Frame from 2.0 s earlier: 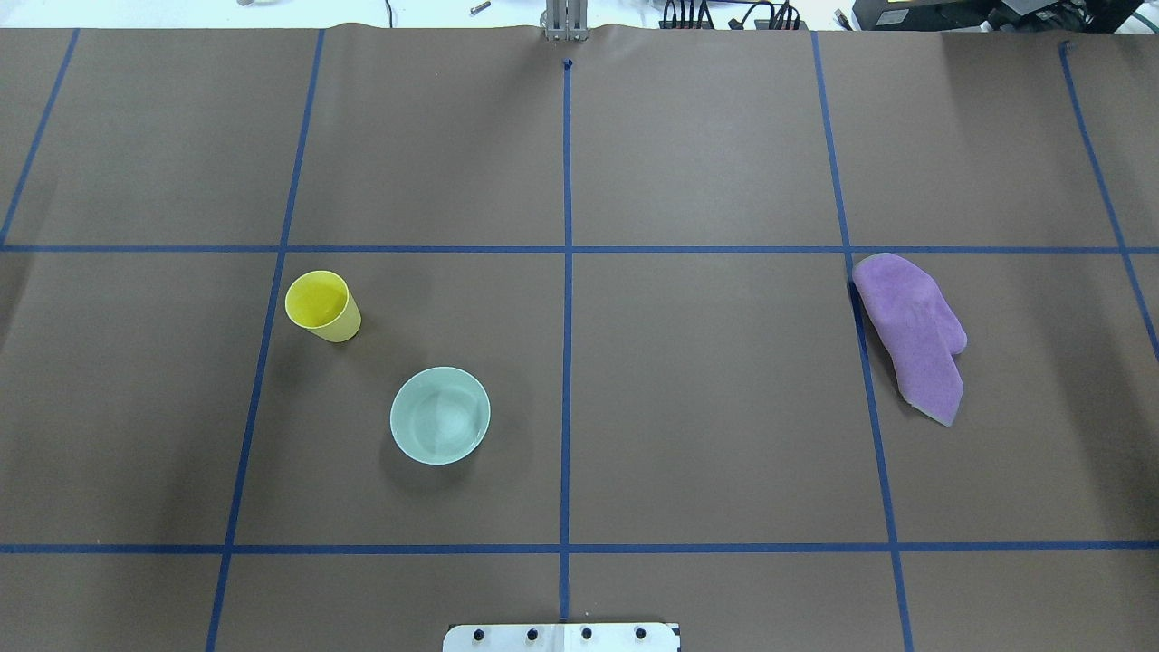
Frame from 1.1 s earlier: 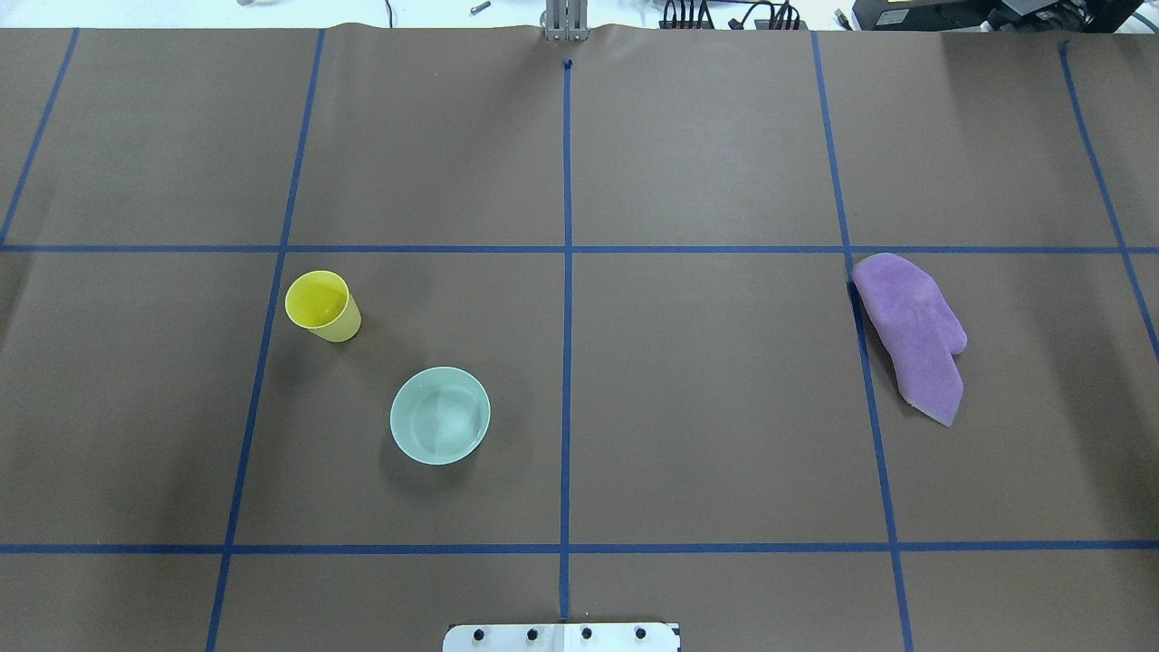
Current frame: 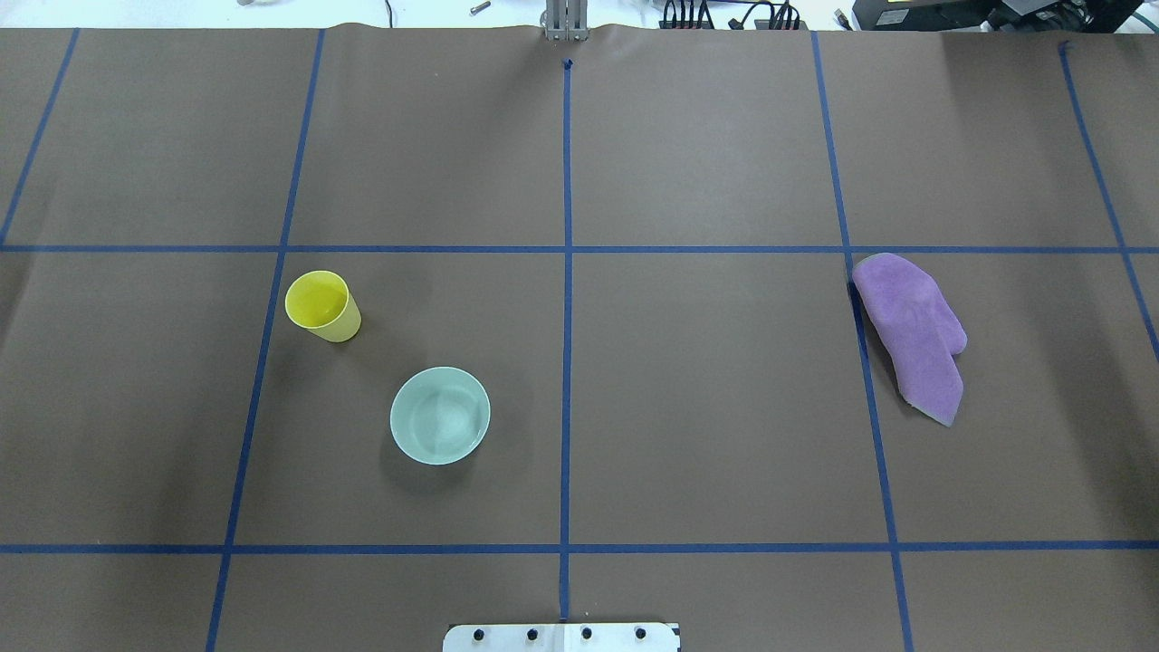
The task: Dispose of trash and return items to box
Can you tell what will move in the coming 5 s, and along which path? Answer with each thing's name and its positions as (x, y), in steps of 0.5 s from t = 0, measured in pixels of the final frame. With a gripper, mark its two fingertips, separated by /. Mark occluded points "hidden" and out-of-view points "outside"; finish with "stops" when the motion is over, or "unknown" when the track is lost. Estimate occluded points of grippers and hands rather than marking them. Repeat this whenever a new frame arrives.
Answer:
yellow cup: (322, 306) (322, 306) (322, 306) (322, 306) (322, 306) (322, 306) (322, 305) (319, 303) (295, 290) hidden hidden
robot's left gripper: outside outside outside (109, 247)/(183, 226) (198, 298)/(268, 279) (234, 308)/(301, 289) (268, 315)/(317, 302) (298, 311)/(299, 311) (211, 262)/(213, 262) outside outside
robot's right gripper: outside outside outside outside outside outside outside outside outside outside (1099, 234)/outside

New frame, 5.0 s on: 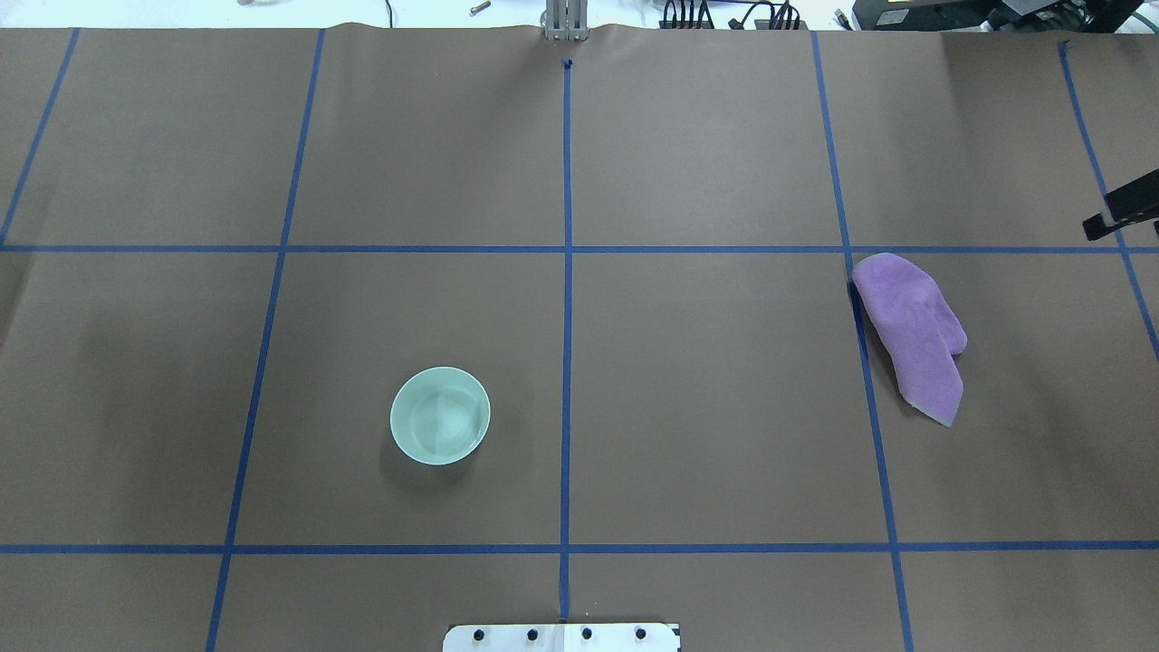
purple cloth: (915, 333) (915, 333) (915, 333) (915, 333) (915, 333) (915, 333) (915, 333) (915, 331) (917, 328) (931, 282) (1010, 235)
robot's left gripper: outside outside outside outside outside outside outside outside outside outside (78, 194)/(149, 166)
robot's right gripper: (1091, 234)/outside (969, 262)/(1039, 252) (936, 283)/(1006, 270) (940, 283)/(1010, 270) (943, 284)/(1014, 273) (940, 281)/(1011, 270) (921, 294)/(989, 280) (899, 312)/(963, 297) (899, 320)/(934, 312) (950, 271)/(952, 271) (1045, 214)/(1047, 214)

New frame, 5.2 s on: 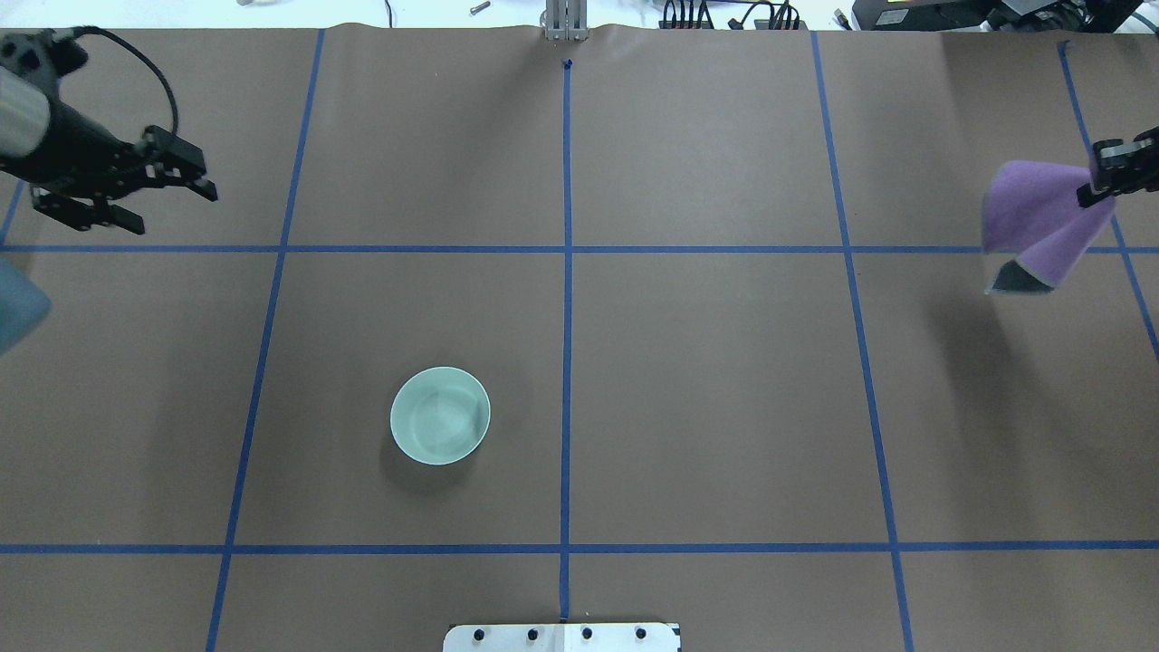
pale green bowl: (440, 415) (440, 415) (440, 415) (440, 414) (408, 362) (377, 310) (307, 259) (145, 209) (4, 165) hidden hidden
robot's left gripper: (146, 227)/(213, 197) (284, 313)/(349, 288) (340, 393)/(405, 374) (369, 435)/(423, 421) (408, 428)/(409, 428) (374, 365)/(375, 365) (278, 271)/(279, 270) (115, 198)/(117, 198) outside outside outside
robot's right gripper: (1087, 198)/(1089, 198) outside outside outside outside outside outside outside outside outside (1112, 225)/outside

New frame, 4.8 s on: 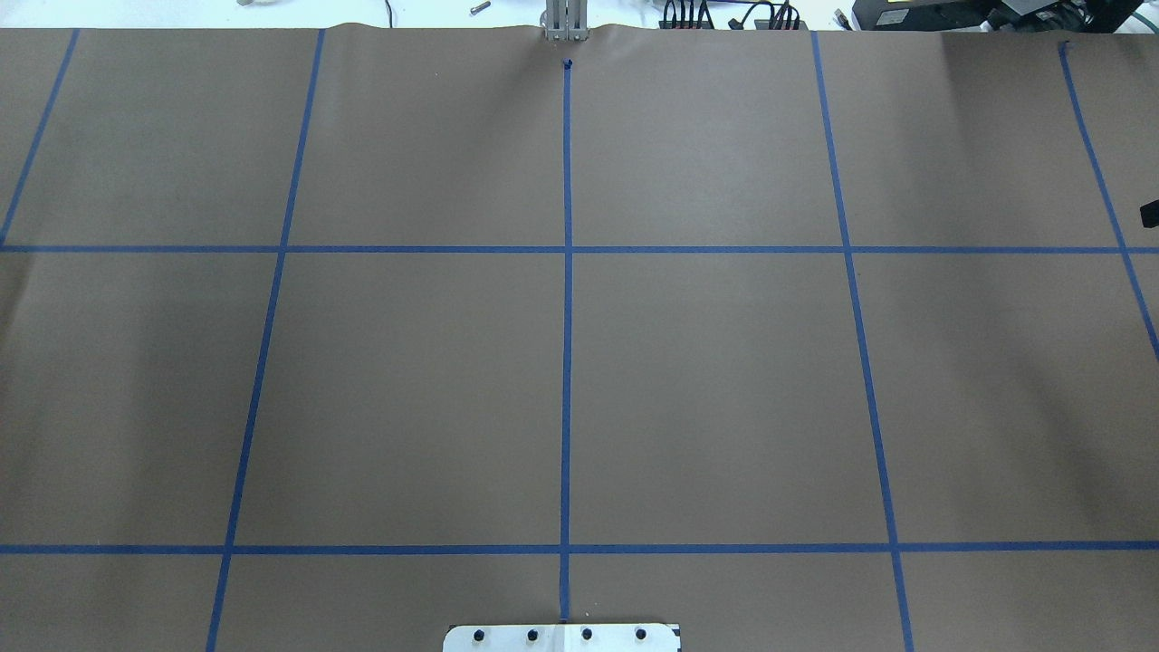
robot's right gripper: (1148, 220)/outside (1102, 229)/outside (1108, 238)/outside (1115, 244)/outside (1127, 250)/outside outside outside outside outside outside outside

